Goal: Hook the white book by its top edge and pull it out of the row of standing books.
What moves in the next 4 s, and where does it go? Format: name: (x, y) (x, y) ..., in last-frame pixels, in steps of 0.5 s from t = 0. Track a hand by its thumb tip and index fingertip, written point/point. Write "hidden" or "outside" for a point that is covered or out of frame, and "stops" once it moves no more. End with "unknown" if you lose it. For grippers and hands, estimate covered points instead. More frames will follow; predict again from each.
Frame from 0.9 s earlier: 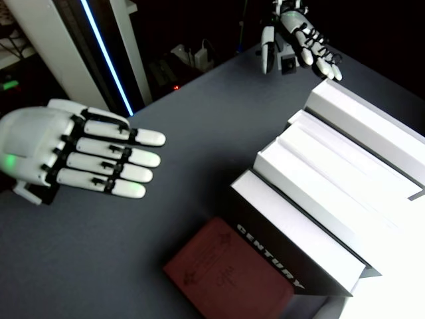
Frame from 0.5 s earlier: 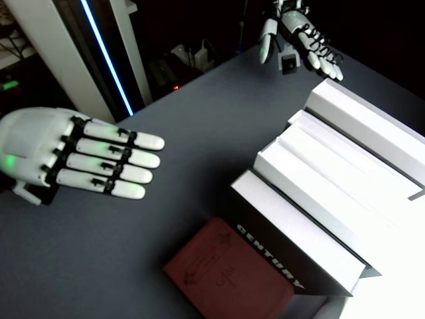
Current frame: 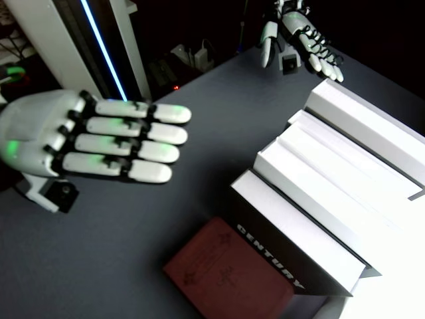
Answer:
white book with dark cover panel: (307, 221) (307, 221) (307, 221) (305, 217) (275, 180) (250, 169) (240, 186) stops
left robot hand: (133, 126)/(191, 114) (193, 138)/(272, 125) (207, 144)/(290, 148) (211, 138)/(299, 153) (173, 110)/(244, 115) (144, 96)/(196, 108) (135, 98)/(170, 127) (129, 101)/(162, 124) (124, 113)/(155, 130)
right robot hand: (265, 66)/(319, 70) (266, 70)/(321, 72) (267, 72)/(320, 74) (268, 72)/(321, 75) (271, 67)/(327, 68) (274, 64)/(331, 62) (275, 65)/(332, 60) (276, 62)/(333, 55) (276, 58)/(333, 47)

